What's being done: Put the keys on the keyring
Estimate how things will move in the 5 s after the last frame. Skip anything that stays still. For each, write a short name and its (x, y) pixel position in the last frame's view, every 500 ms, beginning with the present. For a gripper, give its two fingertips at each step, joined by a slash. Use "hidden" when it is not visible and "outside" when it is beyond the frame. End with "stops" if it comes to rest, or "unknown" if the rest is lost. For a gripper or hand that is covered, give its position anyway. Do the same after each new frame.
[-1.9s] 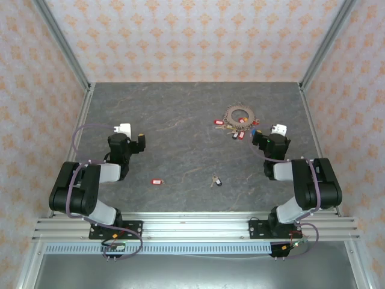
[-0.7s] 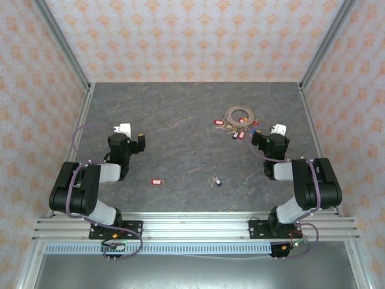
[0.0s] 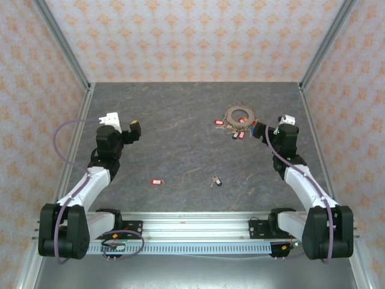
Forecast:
large metal keyring with tagged keys: (239, 118) (239, 118) (239, 118) (232, 124) (219, 133) (207, 142) (207, 142) (208, 142) (208, 142) (208, 143) (212, 132)
robot's left gripper: (112, 125)/(134, 122) (104, 130)/(123, 120) (113, 136)/(130, 125) (144, 138)/(162, 133) (153, 137)/(171, 134) (163, 141)/(178, 137) (184, 141)/(194, 137) (193, 141)/(200, 138) (195, 140)/(201, 137) (193, 139)/(200, 137) (182, 138)/(194, 134)
robot's right gripper: (260, 125)/(280, 131) (247, 120)/(261, 131) (238, 112)/(248, 119) (233, 113)/(243, 120) (225, 126)/(234, 132) (200, 138)/(209, 144) (224, 127)/(232, 131) (217, 132)/(224, 136) (217, 135)/(222, 137) (220, 140)/(220, 140) (222, 138)/(223, 138)

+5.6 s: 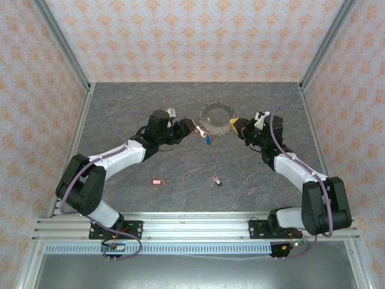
large metal keyring with tagged keys: (217, 119) (216, 119) (214, 119) (212, 119) (212, 118) (208, 115) (201, 111) (193, 108) (191, 108) (192, 106) (192, 105)
robot's left gripper: (189, 132)/(195, 126) (196, 122)/(201, 117) (195, 122)/(202, 116) (196, 122)/(202, 117) (200, 118)/(202, 117) (195, 115)/(196, 114) (189, 111)/(190, 110) (179, 111)/(180, 110) stops
robot's right gripper: (232, 122)/(232, 122) (230, 122)/(230, 123) (227, 122)/(227, 122) (226, 122)/(226, 122) (226, 121)/(226, 121) (233, 119)/(236, 124) (236, 123)/(243, 124) (223, 136)/(229, 132) (204, 152)/(206, 148) (200, 140)/(203, 137) (197, 134)/(199, 132)

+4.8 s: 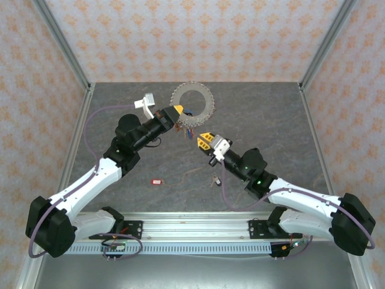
robot's right gripper: (199, 138)/(201, 135) (195, 133)/(197, 130) (195, 132)/(199, 129) (195, 131)/(199, 128) (196, 133)/(198, 130) (195, 133)/(198, 130) (196, 131)/(199, 127) (194, 130)/(198, 126) (196, 126)/(197, 126) stops

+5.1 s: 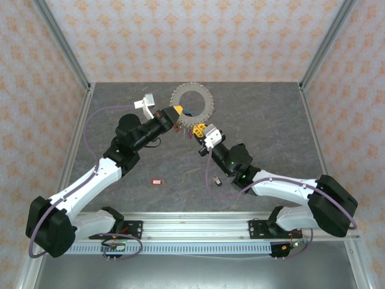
large metal keyring with tagged keys: (192, 106) (189, 108) (188, 112) (186, 113) (194, 120) (196, 131) (197, 142) (198, 152) (196, 164) stops
robot's left gripper: (180, 109)/(180, 108) (177, 111)/(178, 110) (177, 116)/(178, 115) (176, 117)/(176, 116) (176, 124)/(179, 121) (174, 133)/(178, 129) (171, 140)/(183, 139) (177, 150)/(189, 155) (178, 140)/(188, 150) (184, 148)/(189, 157) (189, 155)/(193, 163)
robot's right gripper: (195, 125)/(196, 125) (196, 126)/(196, 126) (196, 128)/(196, 128) (195, 128)/(195, 128) (198, 126)/(198, 126) (202, 133)/(202, 133) (200, 145)/(200, 145) (205, 152)/(205, 152) (199, 154)/(199, 154) (198, 156)/(198, 156) (197, 158)/(197, 158)

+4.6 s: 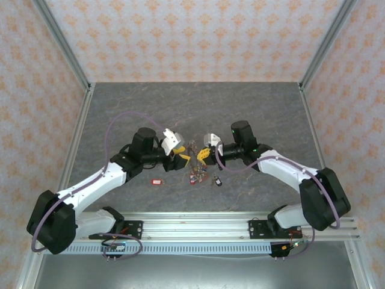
robot's left gripper: (185, 150)/(190, 158) (190, 156)/(194, 163) (192, 158)/(195, 166) (197, 159)/(198, 164) (196, 159)/(198, 164) (197, 161)/(198, 161) (197, 160)/(197, 160) (197, 159)/(197, 159) (197, 158)/(198, 160) (198, 159)/(198, 159) (194, 157)/(194, 157)
robot's right gripper: (198, 158)/(198, 158) (197, 160)/(197, 160) (199, 160)/(199, 160) (199, 160)/(199, 160) (199, 160)/(199, 160) (199, 160)/(199, 160) (203, 162)/(203, 159) (201, 156)/(201, 156) (201, 156)/(201, 156) (201, 158)/(201, 154) (222, 143)/(228, 141)

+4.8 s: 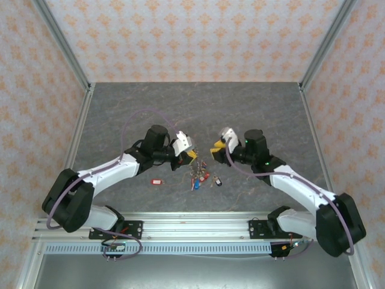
key with black tag: (217, 181) (217, 181) (217, 181) (217, 181) (217, 181) (217, 181) (213, 172) (209, 164) (205, 165) (201, 165) (198, 164)
robot's right gripper: (211, 150)/(215, 145) (225, 160)/(230, 162) (215, 171)/(221, 171) (213, 175)/(219, 175) (216, 175)/(218, 175) (216, 174)/(217, 174) (216, 164)/(216, 164) (211, 160)/(211, 160) (205, 161)/(205, 161) (200, 161)/(200, 161) (198, 159)/(198, 159)

